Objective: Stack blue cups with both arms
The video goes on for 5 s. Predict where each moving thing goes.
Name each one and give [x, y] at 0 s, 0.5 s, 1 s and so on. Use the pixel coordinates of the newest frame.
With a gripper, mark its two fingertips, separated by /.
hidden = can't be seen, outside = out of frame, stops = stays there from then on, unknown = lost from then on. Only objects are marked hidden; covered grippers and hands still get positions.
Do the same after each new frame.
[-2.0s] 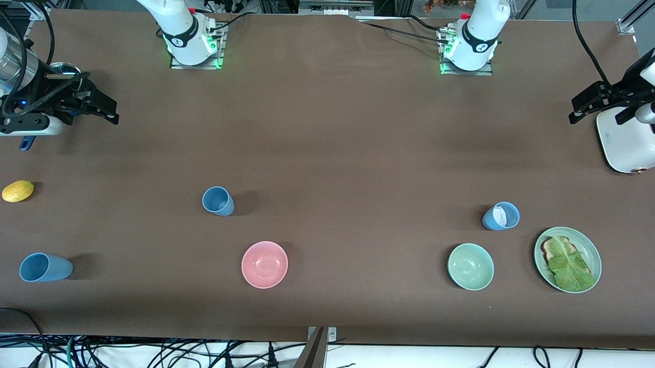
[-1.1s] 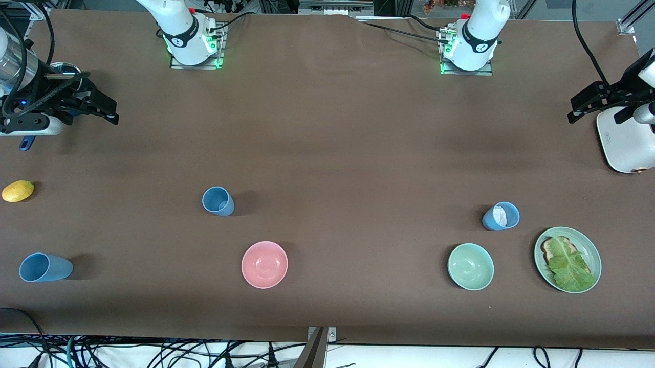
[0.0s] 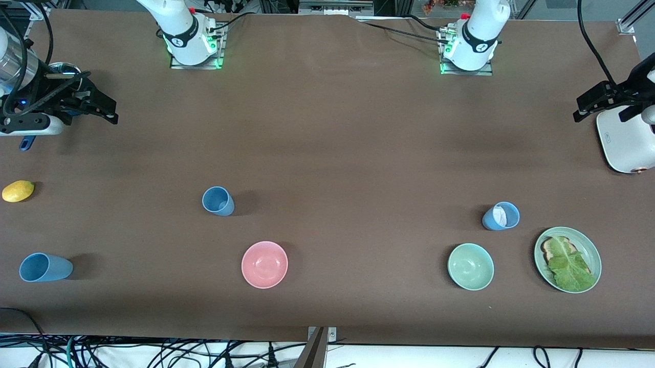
robot's left gripper: [576, 118]/[619, 118] [574, 118]/[617, 118] [573, 118]/[616, 118] [570, 124]/[611, 124] [557, 155]/[596, 155] [543, 185]/[579, 185] [527, 209]/[559, 209] [515, 213]/[545, 214] [507, 209]/[536, 209] [506, 209]/[535, 209] [499, 212]/[526, 212]
robot's right gripper: [73, 122]/[115, 121] [73, 121]/[115, 120] [73, 121]/[116, 120] [92, 125]/[134, 122] [108, 139]/[147, 135] [130, 151]/[155, 149] [151, 173]/[170, 170] [175, 193]/[191, 190] [191, 202]/[207, 199] stops

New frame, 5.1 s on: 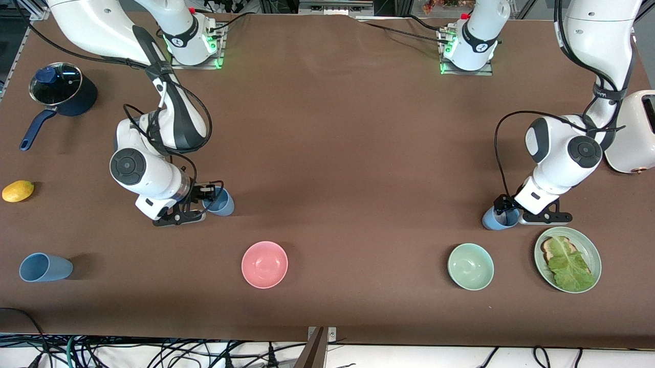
empty blue cup: [218, 201] [218, 200] [218, 198] [218, 200] [217, 202] [216, 203] [216, 203] [215, 204] [213, 204] [209, 201] [205, 197]
blue cup with white contents: [501, 216] [499, 214] [496, 212] [488, 211] [485, 203] [439, 190] [392, 171] [369, 162] [351, 160] stops
robot's left gripper: [499, 213]/[524, 213] [503, 215]/[510, 215] [505, 215]/[507, 215] [495, 213]/[497, 213] [493, 204]/[495, 204] [447, 190]/[449, 190] [400, 170]/[402, 169] [375, 156]/[377, 155] [359, 155]/[360, 154] [354, 158]/[355, 158] [351, 158]/[352, 157]
robot's right gripper: [196, 201]/[209, 199] [200, 200]/[206, 199] [202, 200]/[203, 200] [202, 201]/[203, 200] [200, 203]/[202, 203] [200, 204]/[201, 203] [199, 204]/[201, 203] [199, 204]/[200, 203] [197, 205]/[198, 205] [192, 202]/[194, 202] [187, 197]/[188, 197]

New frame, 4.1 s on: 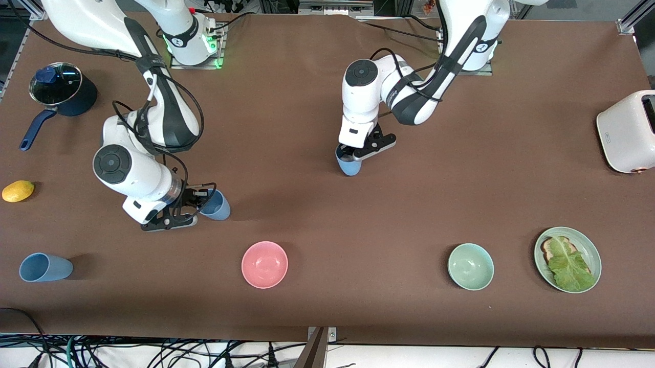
empty blue cup: [213, 204] [209, 200] [205, 196] [201, 192] [196, 188] [192, 184] [191, 182] [207, 179] [251, 163] [301, 146] [337, 141]
robot's left gripper: [358, 155]/[360, 155] [353, 158]/[354, 158] [351, 158]/[352, 157] [353, 160]/[355, 159] [342, 162]/[353, 157] [338, 164]/[360, 154] [352, 163]/[376, 152] [396, 156]/[426, 145] [455, 151]/[492, 145] [517, 150]/[557, 150] [549, 150]/[590, 153]
robot's right gripper: [196, 205]/[197, 205] [192, 202]/[193, 201] [187, 197]/[188, 197] [187, 197]/[188, 197] [187, 197]/[188, 197] [177, 187]/[178, 187] [171, 184]/[172, 184] [180, 182]/[181, 181] [233, 162]/[235, 162] [288, 141]/[289, 141] [322, 137]/[323, 137]

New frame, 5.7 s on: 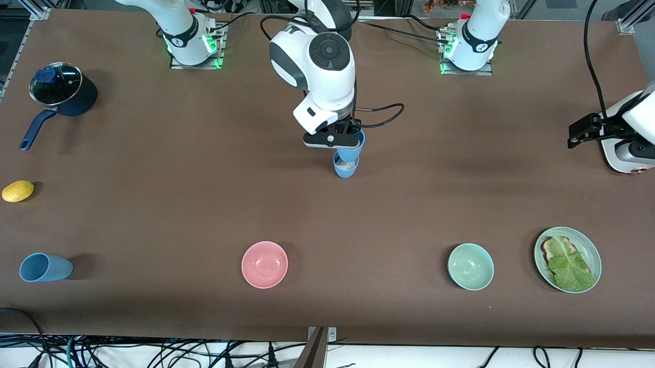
robot's left gripper: [570, 144]/[614, 149] [577, 141]/[621, 146] [578, 139]/[622, 143] [578, 128]/[621, 132] [576, 126]/[619, 130] [576, 126]/[619, 130] [564, 125]/[607, 129] [568, 126]/[611, 129] [570, 126]/[614, 129] stops
robot's right gripper: [335, 139]/[336, 139] [334, 145]/[335, 145] [332, 146]/[335, 147] [315, 153]/[337, 155] [251, 150]/[286, 153] [150, 148]/[188, 150] [94, 129]/[132, 130] [77, 126]/[115, 129] [73, 124]/[111, 128] [77, 124]/[115, 127] [78, 125]/[116, 128]

